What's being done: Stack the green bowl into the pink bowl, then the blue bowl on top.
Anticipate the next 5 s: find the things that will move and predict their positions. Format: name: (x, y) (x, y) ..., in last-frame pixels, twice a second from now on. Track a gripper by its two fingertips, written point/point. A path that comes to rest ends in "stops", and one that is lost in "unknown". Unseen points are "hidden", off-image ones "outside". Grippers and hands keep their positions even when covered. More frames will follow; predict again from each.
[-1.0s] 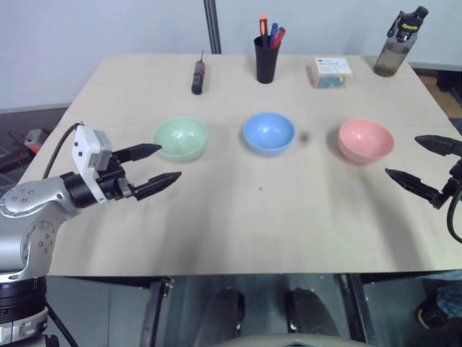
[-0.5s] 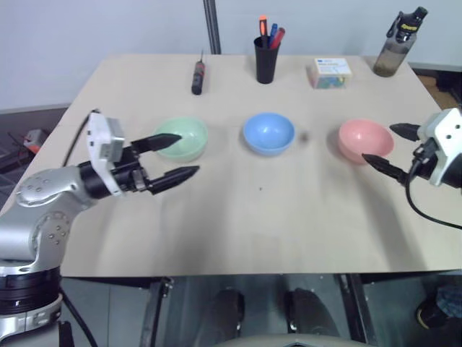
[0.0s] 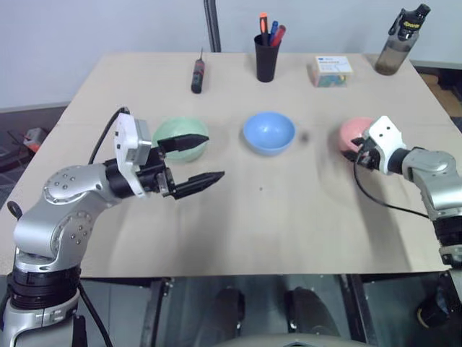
pink bowl: (366, 140) (355, 135) (291, 183) (288, 187) stops
green bowl: (180, 139) (180, 139) (180, 139) (180, 139) (180, 139) (238, 131) (287, 137) (287, 184) stops
blue bowl: (269, 134) (269, 134) (269, 134) (269, 134) (269, 134) hidden (269, 134) (269, 134) (271, 133) (278, 151) (284, 169)
left gripper: (209, 138)/(224, 173) (206, 135)/(222, 170) (202, 137)/(221, 168) (179, 142)/(204, 162) (180, 146)/(196, 165) (238, 149)/(247, 161) (283, 161)/(288, 170) (270, 131)/(268, 150) (260, 140)/(261, 149) (268, 140)/(267, 153) (277, 139)/(273, 156)
right gripper: (352, 140)/(341, 153) (339, 147)/(336, 151) (280, 196)/(279, 205) (284, 150)/(269, 186) (290, 132)/(272, 171) (337, 143)/(312, 177) (376, 172)/(346, 203) (375, 167)/(343, 200) (350, 155)/(322, 188) (363, 163)/(333, 197) (375, 172)/(345, 207)

